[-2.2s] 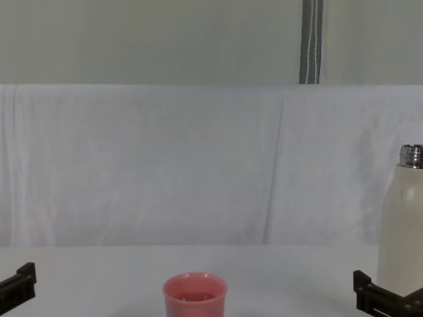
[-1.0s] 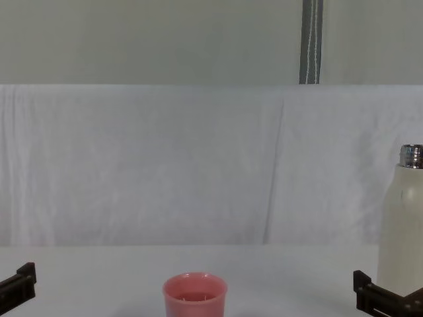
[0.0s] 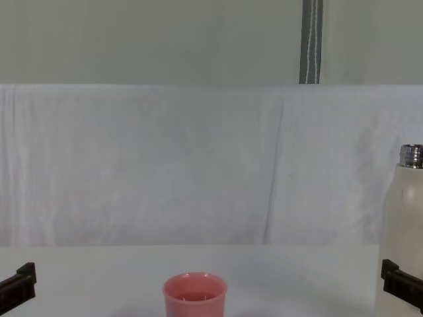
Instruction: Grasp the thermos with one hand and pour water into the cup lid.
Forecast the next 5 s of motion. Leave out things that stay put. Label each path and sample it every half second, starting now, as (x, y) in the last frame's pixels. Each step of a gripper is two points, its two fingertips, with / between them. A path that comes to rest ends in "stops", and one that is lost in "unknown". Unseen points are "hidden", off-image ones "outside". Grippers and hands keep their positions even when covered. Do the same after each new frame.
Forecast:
cream thermos bottle: (408, 242) (408, 242) (408, 242) (407, 241) (406, 241) (407, 241) (407, 241) (407, 234) (404, 197) (364, 187) (325, 211)
right gripper: (386, 269)/(422, 256) (390, 261)/(422, 248) (392, 254)/(422, 242) (383, 251)/(422, 239) (377, 248)/(422, 236) (374, 246)/(422, 235) (375, 246)/(422, 236) (377, 241)/(422, 230) (373, 203)/(422, 193) (334, 204)/(380, 174) (298, 235)/(332, 186)

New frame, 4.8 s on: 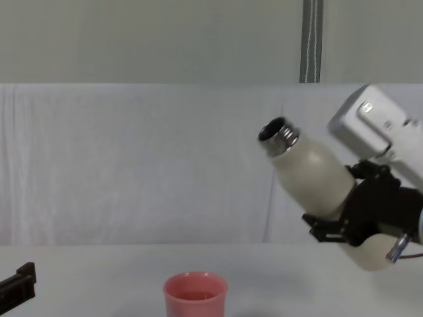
cream thermos bottle: (336, 197) (308, 233) (304, 250) (306, 256) (299, 245) (299, 242) (299, 239) (300, 237) (299, 234) (299, 229) (300, 221)
right gripper: (307, 220)/(345, 173) (284, 257)/(313, 206) (287, 275)/(306, 217) (291, 286)/(301, 221) (287, 277)/(295, 211) (286, 275)/(293, 209) (286, 273)/(291, 206) (287, 271)/(290, 204) (288, 269)/(289, 202) (288, 264)/(289, 197) (289, 256)/(290, 190)

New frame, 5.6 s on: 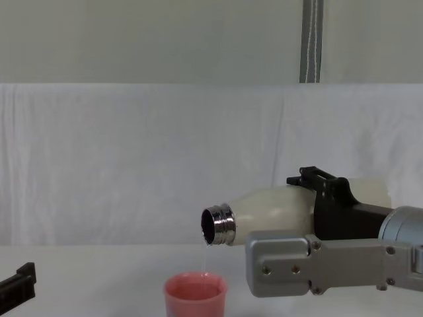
cream thermos bottle: (301, 213) (305, 209) (301, 208) (296, 208) (314, 206) (346, 203) (378, 200) (388, 223) (389, 231) (390, 223) (390, 225)
right gripper: (290, 247)/(291, 181) (294, 243)/(295, 177) (288, 238)/(293, 174) (283, 233)/(291, 170) (295, 225)/(315, 175) (321, 215)/(356, 184) (346, 205)/(396, 194) (355, 228)/(407, 219) (355, 235)/(408, 226) (357, 227)/(410, 219) (357, 229)/(409, 220)

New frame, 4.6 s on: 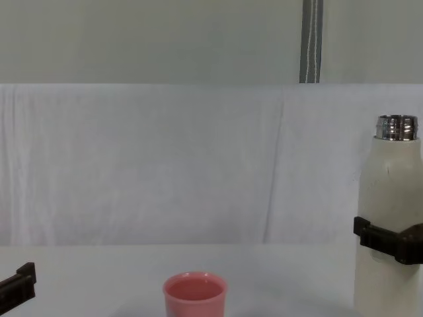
cream thermos bottle: (390, 222) (390, 226) (390, 230) (389, 234) (395, 239) (395, 243) (393, 243) (390, 243) stops
right gripper: (358, 226)/(410, 217) (357, 230)/(409, 221) (357, 234)/(409, 225) (356, 238)/(408, 229) (362, 243)/(414, 233) (363, 247)/(415, 237) (360, 247)/(412, 237) stops

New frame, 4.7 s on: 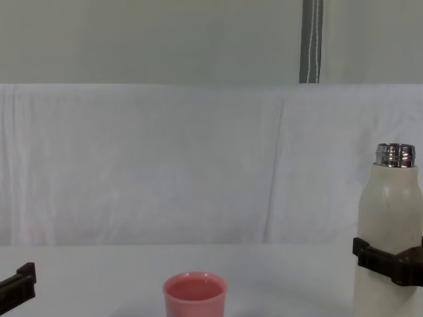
right gripper: (357, 246)/(409, 236) (357, 246)/(409, 236) (358, 246)/(413, 234) (365, 248)/(420, 236) (368, 250)/(422, 238) (370, 252)/(422, 240) (376, 254)/(422, 242) (381, 256)/(422, 244) (379, 268)/(422, 255) (370, 288)/(420, 273) (351, 305)/(406, 288)

